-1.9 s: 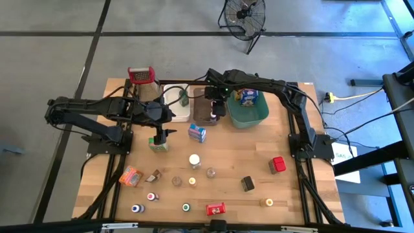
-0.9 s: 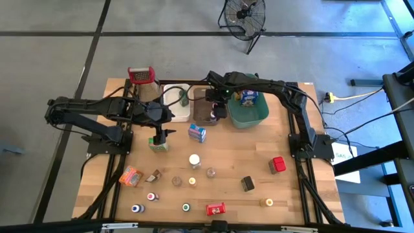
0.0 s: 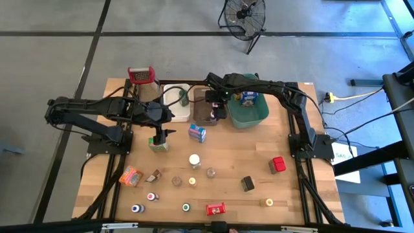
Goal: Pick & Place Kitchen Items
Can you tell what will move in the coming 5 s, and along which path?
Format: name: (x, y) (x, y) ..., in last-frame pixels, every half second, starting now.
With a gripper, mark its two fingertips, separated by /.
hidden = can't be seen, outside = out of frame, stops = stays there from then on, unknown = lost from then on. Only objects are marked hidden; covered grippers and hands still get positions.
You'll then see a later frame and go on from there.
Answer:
robot's left gripper: (175, 117)/(176, 131) (175, 117)/(176, 131) (175, 117)/(176, 131) (175, 117)/(176, 130) (175, 117)/(176, 130) (175, 120)/(175, 134) (175, 125)/(174, 139) (174, 121)/(175, 135) (174, 121)/(175, 135) (177, 124)/(176, 138) (180, 124)/(179, 139)
robot's right gripper: (215, 112)/(215, 104) (215, 112)/(215, 104) (215, 109)/(216, 100) (217, 104)/(217, 94) (224, 122)/(224, 111) (230, 158)/(227, 146) (254, 151)/(259, 140) (271, 158)/(279, 151) (267, 159)/(275, 152) (272, 165)/(282, 158) (276, 176)/(288, 171)

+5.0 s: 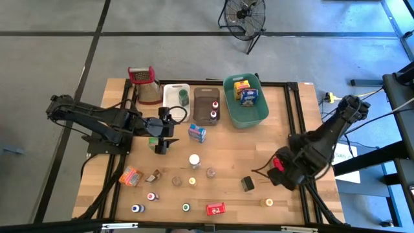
red-lidded spice container: (277, 165) (277, 165) (277, 165) (276, 165) (276, 165) (276, 165) (276, 165) (263, 160) (245, 158) (227, 157) (219, 155)
robot's left gripper: (180, 124)/(179, 139) (181, 124)/(179, 139) (181, 124)/(179, 139) (181, 124)/(179, 139) (181, 124)/(179, 139) (180, 124)/(179, 139) (180, 124)/(179, 139) (182, 125)/(181, 139) (197, 127)/(196, 142) (211, 148)/(205, 163) (214, 146)/(209, 161)
robot's right gripper: (276, 176)/(288, 171) (278, 181)/(290, 175) (276, 178)/(288, 174) (274, 173)/(286, 169) (272, 169)/(284, 165) (271, 167)/(282, 163) (274, 167)/(282, 164) (261, 164)/(268, 158) (240, 162)/(245, 154) (223, 161)/(225, 152) (220, 161)/(222, 151)

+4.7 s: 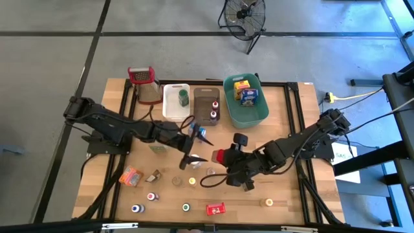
red-lidded spice container: (220, 157) (218, 154) (217, 152) stops
robot's left gripper: (214, 146)/(208, 160) (215, 144)/(210, 160) (216, 144)/(212, 159) (220, 140)/(217, 155) (220, 138)/(217, 154) (220, 140)/(217, 155) (220, 143)/(216, 158) (221, 139)/(217, 154) (224, 143)/(219, 157) stops
robot's right gripper: (221, 162)/(222, 153) (220, 159)/(221, 150) (218, 157)/(220, 147) stops

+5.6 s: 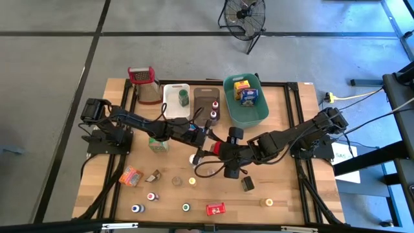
robot's right gripper: (218, 156)/(220, 144) (219, 156)/(221, 144) (224, 158)/(226, 146) (229, 158)/(232, 146) (232, 159)/(235, 149) (233, 157)/(234, 154) (234, 158)/(234, 158) (234, 156)/(234, 156) stops

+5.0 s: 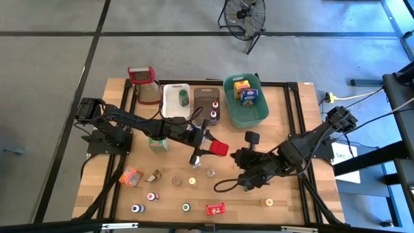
red-lidded spice container: (219, 148) (219, 148) (219, 148) (219, 148) (219, 148) (217, 148) (206, 138) (188, 111) (179, 98) (172, 89) (175, 96)
robot's left gripper: (221, 145)/(219, 153) (221, 145)/(219, 153) (221, 145)/(219, 153) (221, 145)/(219, 153) (221, 145)/(219, 153) (220, 144)/(218, 153) (209, 136)/(206, 145) (191, 108)/(191, 117) (173, 87)/(177, 93) (172, 88)/(177, 92) (176, 96)/(180, 101)

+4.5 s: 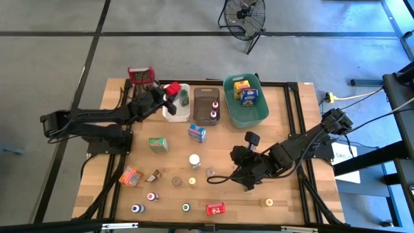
red-lidded spice container: (172, 89) (175, 96) (178, 100) (181, 101) (182, 98) (183, 100) (184, 101) stops
robot's left gripper: (172, 88)/(177, 92) (176, 96)/(180, 101) (176, 97)/(180, 103) (182, 99)/(185, 105) (181, 96)/(185, 101) (183, 98)/(187, 104) (184, 98)/(188, 104) (184, 98)/(188, 105) (183, 96)/(188, 105) (182, 95)/(186, 105) (178, 109)/(179, 121)

